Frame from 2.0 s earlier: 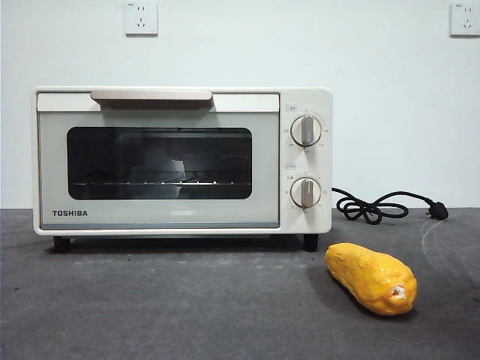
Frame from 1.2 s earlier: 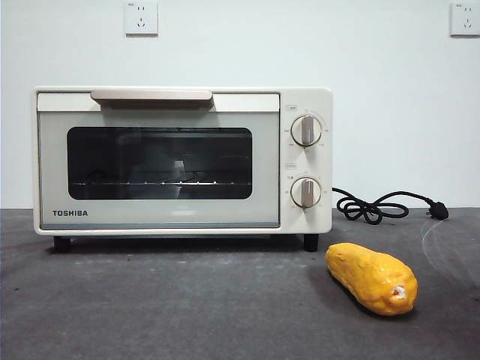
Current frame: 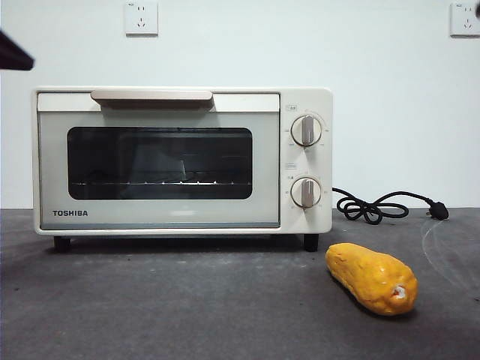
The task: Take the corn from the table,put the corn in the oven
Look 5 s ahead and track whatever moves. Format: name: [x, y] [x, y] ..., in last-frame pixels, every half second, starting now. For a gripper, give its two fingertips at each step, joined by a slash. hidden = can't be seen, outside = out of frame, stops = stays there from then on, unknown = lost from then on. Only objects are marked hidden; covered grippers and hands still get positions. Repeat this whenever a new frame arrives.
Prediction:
yellow toy corn: [372, 278] [372, 278] [372, 278] [372, 278] [372, 278] [372, 278] [372, 278] [362, 279] [307, 225] [250, 55] [267, 0]
left gripper: [33, 61]/[30, 68] [75, 60]/[71, 67] [84, 37]/[79, 45] [87, 29]/[82, 37] [87, 29]/[82, 38] [87, 29]/[82, 38] [87, 29]/[82, 37] [90, 27]/[85, 36] [109, 26]/[105, 33] [131, 61]/[128, 67] [134, 74]/[130, 80]
right gripper: [476, 9]/[478, 16] [437, 8]/[439, 15] [385, 54]/[400, 69] [348, 121]/[388, 138] [327, 185]/[386, 197] [328, 245]/[392, 245] [339, 274]/[395, 264] [341, 271]/[373, 263] [282, 211]/[321, 208] [222, 42]/[279, 49] outside

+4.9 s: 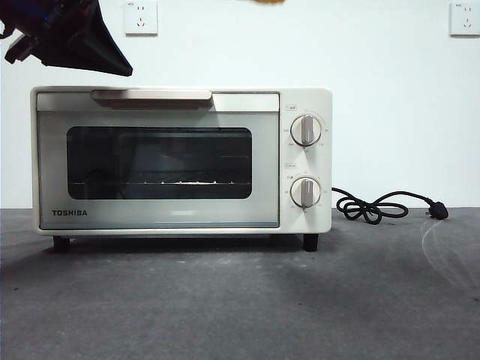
yellow toy corn: [267, 0] hidden hidden hidden hidden hidden [161, 2] [147, 81] [153, 122] [176, 146] [181, 152]
oven door with glass window: [159, 160] [159, 160] [157, 160] [153, 173] [149, 241] stops
left gripper: [133, 70]/[129, 76] [136, 85]/[132, 91] [135, 89]/[131, 95] [113, 127]/[107, 136] [81, 173]/[73, 181] outside outside outside outside outside outside
right gripper: outside outside outside outside outside outside outside [135, 103]/[156, 92] [149, 132]/[165, 116] [178, 157]/[188, 140] [179, 163]/[195, 143]

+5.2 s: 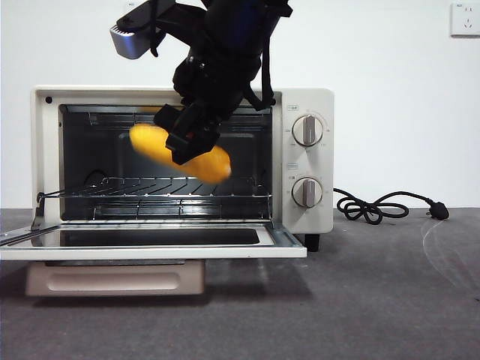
yellow toy corn: [181, 154] [178, 173] [178, 173] [178, 173] [178, 173] [178, 173] [178, 173] [178, 173] [178, 173] [180, 169] [185, 161]
oven door with glass window: [149, 245] [149, 245] [149, 245] [149, 245] [149, 245] [149, 245] [149, 245] [149, 245] [149, 245] [149, 232] [151, 186]
right gripper: [178, 164]/[197, 143] [174, 169]/[198, 142] [155, 170]/[181, 142] [152, 137]/[173, 115] [171, 85]/[187, 78] outside [304, 0]/[314, 0] [310, 4]/[320, 4] stops

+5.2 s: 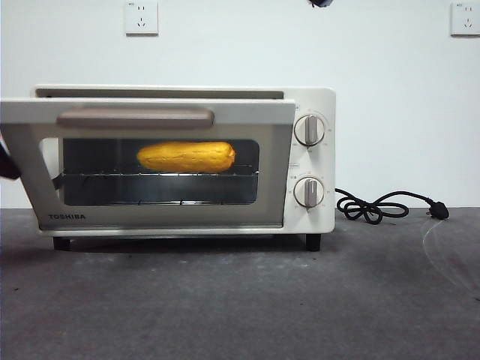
yellow toy corn: [187, 157] [189, 166] stops
left gripper: [21, 173]/[15, 179] [42, 120]/[37, 125] [41, 112]/[36, 117] [36, 106]/[31, 111] [43, 59]/[39, 64] outside outside outside outside outside outside

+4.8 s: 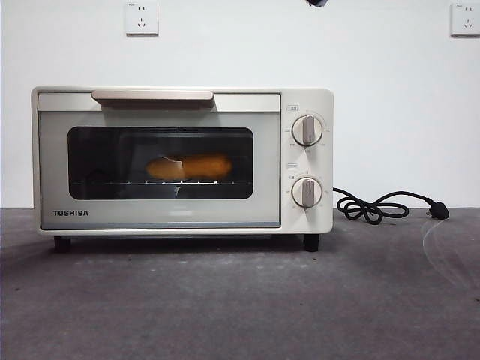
right gripper: [310, 4]/[319, 6] [310, 4]/[319, 6] [310, 4]/[319, 6] [309, 4]/[319, 5] [309, 3]/[319, 5] [310, 4]/[319, 5] [310, 4]/[319, 5] [313, 5]/[323, 7] [332, 16]/[340, 21] [428, 44]/[431, 50] outside

